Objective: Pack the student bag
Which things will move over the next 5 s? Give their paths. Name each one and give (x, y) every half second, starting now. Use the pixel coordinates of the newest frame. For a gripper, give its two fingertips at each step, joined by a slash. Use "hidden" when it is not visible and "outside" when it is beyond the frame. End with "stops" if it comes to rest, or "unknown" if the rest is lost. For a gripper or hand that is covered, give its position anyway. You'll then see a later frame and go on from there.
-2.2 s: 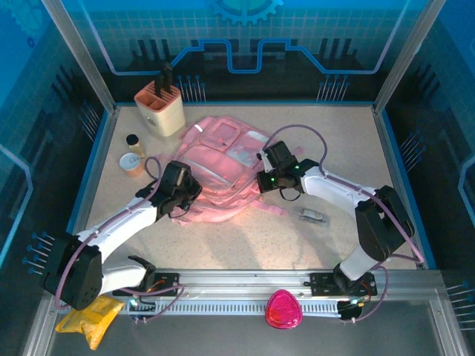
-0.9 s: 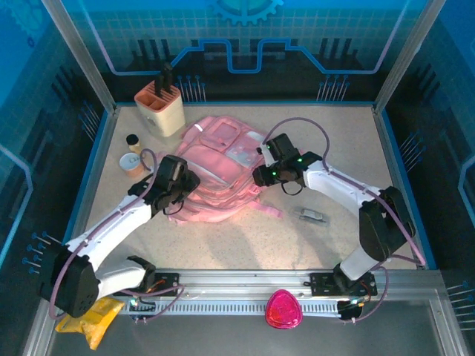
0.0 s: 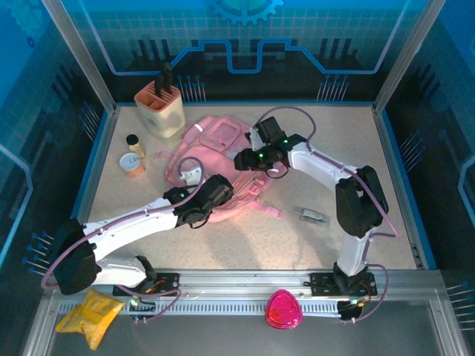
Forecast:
pink backpack: (217, 169) (217, 169) (214, 170) (213, 171) (212, 171) (212, 171) (212, 171) (213, 171) (217, 170) (223, 169) (230, 169)
robot's left gripper: (197, 198)/(222, 186) (201, 200)/(226, 188) (209, 209)/(232, 194) (202, 209)/(223, 191) (201, 207)/(221, 189) (195, 207)/(210, 196) (203, 202)/(220, 194) (209, 198)/(214, 195) (209, 196)/(209, 196) (212, 195)/(212, 195) (240, 195)/(241, 195)
robot's right gripper: (237, 167)/(247, 167) (236, 171)/(238, 171) (231, 175)/(231, 175) (228, 175)/(228, 175) (228, 173)/(228, 173) (227, 173)/(227, 173) (227, 173)/(227, 173) (228, 173)/(228, 173) (232, 170)/(232, 170) (240, 163)/(241, 164) (251, 161)/(261, 164)

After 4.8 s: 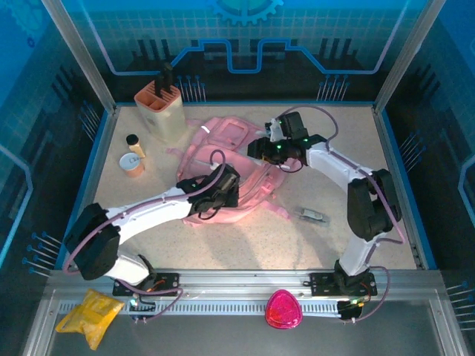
robot's left gripper: (232, 195)/(232, 195) (241, 195)/(242, 195) (241, 196)/(241, 196) (222, 189)/(222, 189) (232, 196)/(233, 196) (240, 196)/(241, 196) (235, 197)/(235, 197) (213, 193)/(213, 193) (211, 185)/(213, 185) (215, 196)/(228, 197) (229, 209)/(248, 208)
robot's right gripper: (247, 154)/(257, 157) (248, 174)/(256, 178) (248, 181)/(250, 182) (255, 171)/(255, 172) (255, 167)/(265, 170) (254, 179)/(261, 183) (261, 175)/(261, 175) (269, 167)/(269, 167) (270, 166)/(271, 167) (281, 179)/(296, 183) (300, 202)/(323, 211)

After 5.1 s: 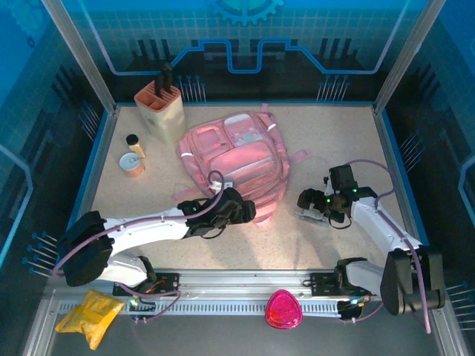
small grey plastic case: (312, 217) (312, 217) hidden hidden hidden hidden (303, 209) (293, 189) (289, 186) (281, 182) hidden
robot's left gripper: (230, 210)/(250, 208) (230, 208)/(255, 204) (228, 207)/(253, 203) (227, 207)/(252, 203) (227, 208)/(252, 204) (226, 209)/(251, 205) (217, 189)/(244, 191) (231, 174)/(252, 191) (227, 166)/(243, 179) (228, 163)/(238, 171) (245, 169)/(245, 169)
robot's right gripper: (302, 204)/(325, 213) (300, 211)/(323, 220) (282, 231)/(308, 234) (289, 231)/(313, 230) (291, 237)/(308, 235) (292, 236)/(305, 235) (298, 224)/(309, 224) (291, 209)/(301, 209) (288, 209)/(298, 209) (282, 206)/(291, 205) (271, 192)/(281, 191)

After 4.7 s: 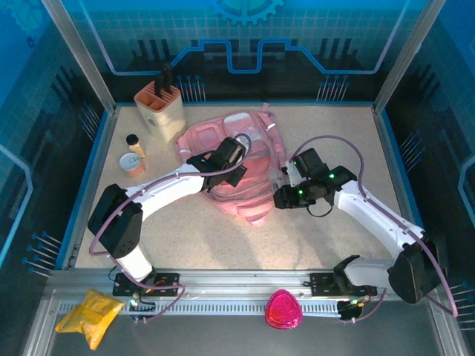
pink backpack: (235, 162) (239, 165) (242, 168) (246, 171) (246, 171) (246, 171) (245, 171) (246, 171) (249, 169) (254, 167) (253, 167)
robot's left gripper: (235, 167)/(235, 167) (254, 171)/(254, 171) (261, 172)/(262, 172) (262, 172)/(262, 172) (263, 172)/(263, 172) (262, 175)/(271, 174) (231, 192)/(244, 186) (233, 196)/(242, 189) (246, 188)/(247, 187) (252, 189)/(252, 189) (251, 189)/(252, 188)
robot's right gripper: (277, 203)/(286, 202) (272, 187)/(282, 187) (270, 182)/(281, 184) (270, 175)/(281, 178) (265, 175)/(268, 176) (274, 175)/(280, 177) (277, 192)/(290, 193) (261, 210)/(274, 207) (250, 208)/(262, 207) (252, 207)/(261, 207) (258, 207)/(259, 207)

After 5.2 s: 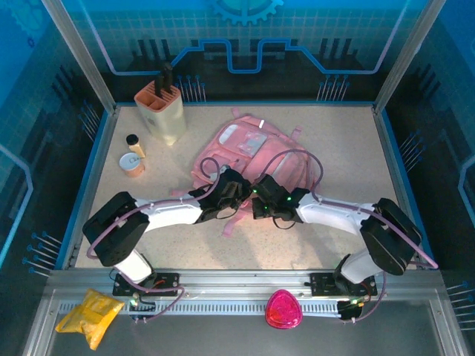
robot's left gripper: (250, 188)/(251, 187) (241, 188)/(241, 187) (238, 189)/(239, 188) (241, 188)/(242, 188) (244, 188)/(244, 188) (245, 187)/(245, 186) (247, 187)/(247, 187) (247, 188)/(248, 188) (246, 187)/(246, 186) (241, 185)/(242, 185) (237, 180)/(238, 179)
robot's right gripper: (260, 206)/(260, 206) (283, 202)/(283, 202) (267, 207)/(272, 206) (253, 210)/(263, 206) (254, 209)/(262, 206) (259, 205)/(261, 204) (264, 203)/(264, 203) (258, 205)/(263, 204) (262, 202)/(263, 201) (263, 202)/(263, 202) (276, 197)/(276, 197)

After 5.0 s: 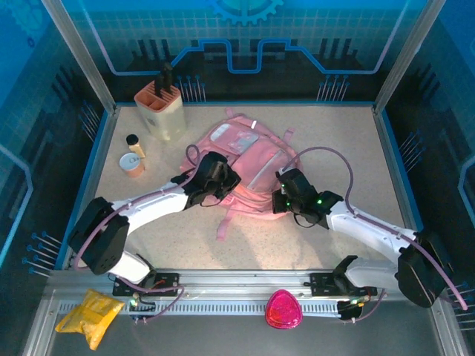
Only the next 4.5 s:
pink backpack: (244, 166) (257, 159) stops
robot's left gripper: (237, 180)/(238, 179) (237, 170)/(243, 165) (245, 184)/(251, 177) (247, 182)/(247, 182) (247, 179)/(247, 179) (246, 179)/(246, 179) (238, 173)/(239, 173) (256, 189)/(263, 181) (261, 181)/(262, 180) (248, 178)/(249, 178)
robot's right gripper: (276, 197)/(276, 197) (257, 208)/(257, 208) (267, 197)/(270, 196) (259, 193)/(270, 192) (258, 194)/(267, 194) (262, 193)/(263, 193) (279, 187)/(279, 187) (278, 187)/(278, 187) (277, 187)/(277, 187) (287, 182)/(287, 182)

